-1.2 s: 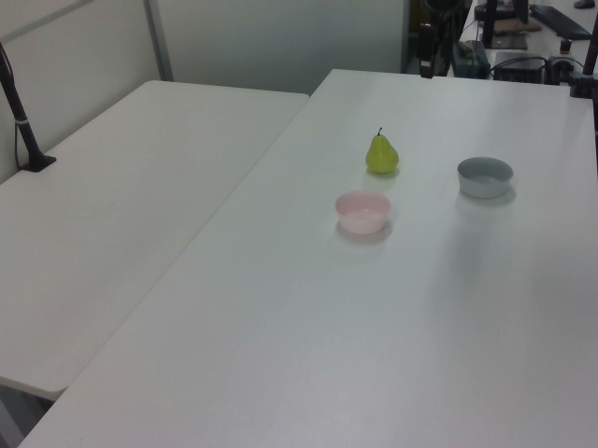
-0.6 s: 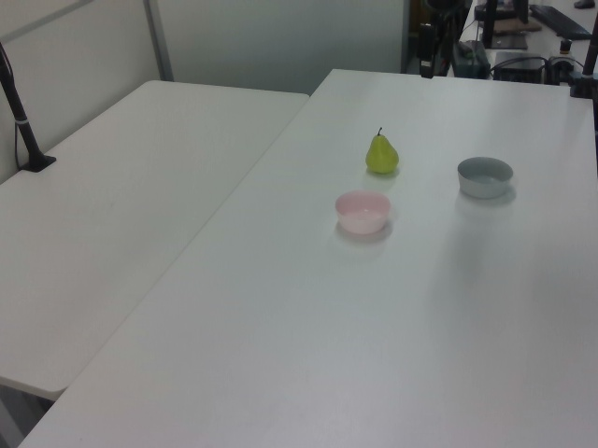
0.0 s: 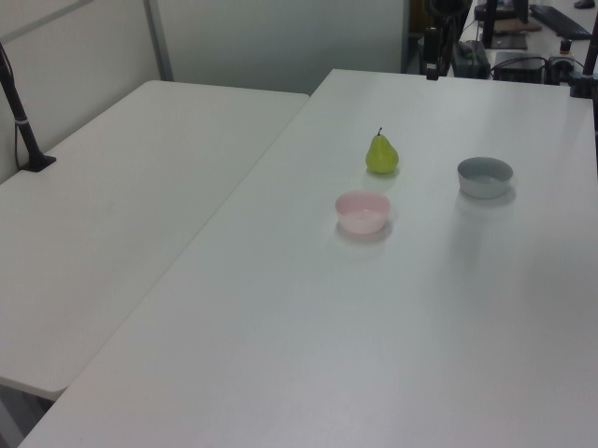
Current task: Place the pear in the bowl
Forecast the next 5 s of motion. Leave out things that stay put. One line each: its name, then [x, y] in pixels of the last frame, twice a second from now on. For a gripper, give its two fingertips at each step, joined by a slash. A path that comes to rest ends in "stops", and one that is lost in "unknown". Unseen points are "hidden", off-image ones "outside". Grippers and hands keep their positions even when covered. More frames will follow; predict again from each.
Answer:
green pear: [382, 155] [382, 155] [382, 155] [382, 155] [382, 155] [382, 154] [382, 138] [390, 99] [377, 105] [366, 137] [371, 160]
gripper: [446, 61]/[433, 80] [421, 82]/[407, 101] [401, 116]/[387, 135] [393, 135]/[380, 154] [390, 145]/[377, 164] [384, 151]/[374, 165] [384, 138]/[374, 152] [394, 90]/[383, 103] [377, 101]/[367, 115] [367, 133]/[357, 149] [374, 154]/[366, 172]

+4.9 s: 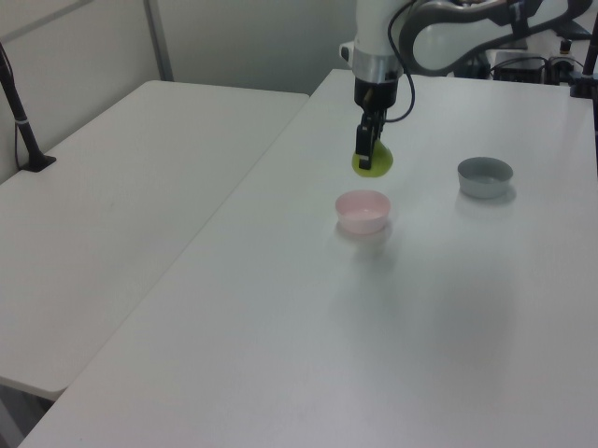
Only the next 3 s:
green pear: [372, 157] [367, 182] [358, 193] [358, 200] [360, 204] stops
gripper: [373, 151]/[365, 168] [368, 175]/[361, 193] [359, 186]/[351, 204] [358, 194]/[350, 212] [360, 196]/[352, 216] [360, 186]/[349, 210] [370, 154]/[358, 177]

